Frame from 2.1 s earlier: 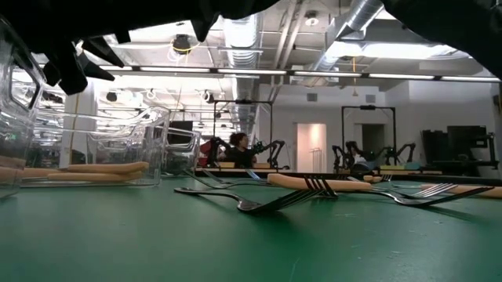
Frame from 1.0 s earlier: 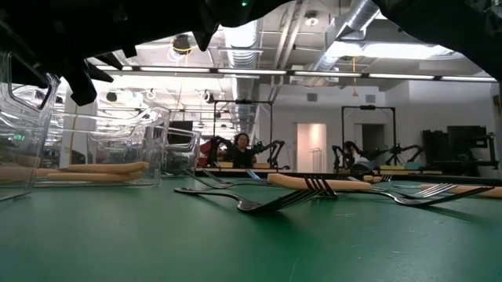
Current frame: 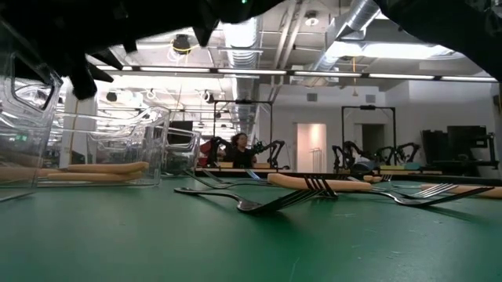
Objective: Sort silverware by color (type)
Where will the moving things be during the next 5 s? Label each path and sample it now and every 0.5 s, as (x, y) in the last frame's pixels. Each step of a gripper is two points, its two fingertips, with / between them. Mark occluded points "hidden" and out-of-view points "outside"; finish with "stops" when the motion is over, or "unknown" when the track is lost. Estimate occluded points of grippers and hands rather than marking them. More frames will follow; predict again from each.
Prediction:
iridescent metal fork: hidden hidden hidden hidden hidden hidden hidden hidden hidden (475, 152) (396, 119)
robot's right gripper: outside outside (256, 3)/(261, 9) (374, 21)/(379, 26) outside outside outside outside outside outside (362, 103)/(362, 103)

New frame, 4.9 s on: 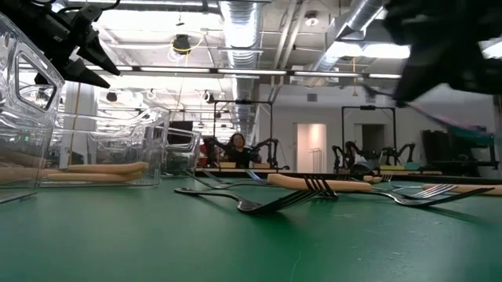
iridescent metal fork: (433, 118) (286, 125) hidden hidden hidden hidden hidden hidden hidden hidden hidden
robot's right gripper: (394, 102)/(394, 102) (221, 84)/(221, 84) outside outside outside outside outside outside outside outside outside

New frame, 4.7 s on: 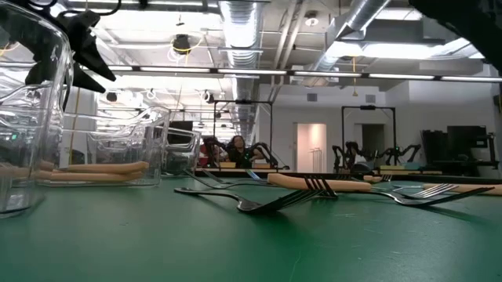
dark shiny metal fork: (408, 199) (408, 199) (408, 199) (408, 199) (408, 199) (408, 199) (408, 199) (408, 199) (408, 199) (413, 200) (423, 202)
robot's left gripper: (105, 91)/(114, 81) (105, 91)/(114, 81) (105, 92)/(113, 82) (105, 92)/(113, 81) (103, 93)/(112, 84) (97, 97)/(107, 89) (97, 97)/(107, 89) (97, 97)/(107, 89) (97, 97)/(107, 89) (109, 77)/(116, 66) (105, 21)/(101, 2)
robot's right gripper: outside outside (294, 22)/(303, 25) (318, 78)/(326, 77) (309, 141)/(315, 141) (275, 152)/(275, 156) (247, 143)/(246, 145) (233, 160)/(231, 160) (239, 192)/(240, 190) (253, 210)/(253, 208) (249, 206)/(249, 206)

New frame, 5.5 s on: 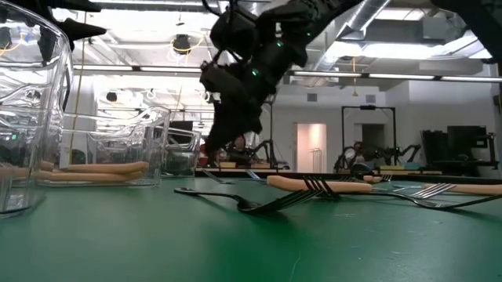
black metal fork: (224, 153) (249, 149) (256, 148) (263, 147) (241, 118) (212, 84) (184, 49) (180, 64) (175, 75) (160, 91) (159, 104)
robot's left gripper: (105, 31)/(101, 12) (106, 34)/(102, 16) (107, 37)/(104, 20) (108, 40)/(107, 24) (122, 54)/(122, 38) (124, 43)/(123, 25) (124, 31)/(122, 13) (124, 33)/(122, 15) (124, 35)/(123, 17) (124, 37)/(123, 20) (124, 41)/(124, 23)
robot's right gripper: (205, 152)/(205, 152) (225, 150)/(225, 150) (241, 153)/(241, 153) (241, 151)/(241, 151) (232, 137)/(232, 137) (206, 91)/(206, 91) (176, 35)/(176, 35) (177, 49)/(177, 49) (172, 64)/(172, 64) (151, 76)/(152, 76) (151, 97)/(152, 97)

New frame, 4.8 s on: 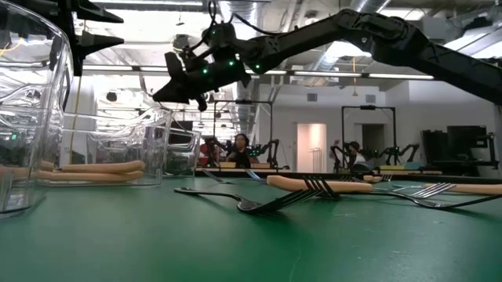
black metal fork: (159, 103) (158, 105) (161, 116) (164, 128) (168, 143) (173, 163) stops
robot's right gripper: (153, 96)/(154, 96) (152, 98)/(152, 98) (151, 99)/(151, 100) (149, 113)/(149, 113) (149, 113)/(149, 114) (158, 73)/(160, 75) (192, 20)/(194, 23) (210, 7)/(212, 9) outside outside outside

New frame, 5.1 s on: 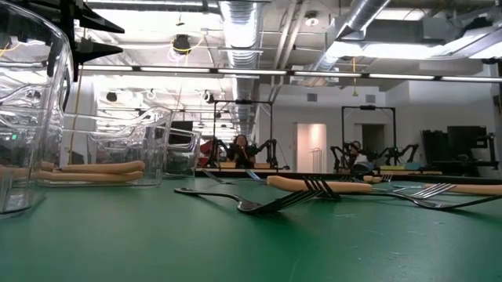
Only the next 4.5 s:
robot's left gripper: (123, 49)/(124, 33) (123, 50)/(124, 34) (122, 50)/(124, 34) (122, 50)/(124, 35) (122, 55)/(124, 39) (122, 55)/(124, 39) (122, 56)/(124, 41) stops
robot's right gripper: outside outside outside outside outside outside outside outside outside/(365, 5) (351, 34)/(350, 42)

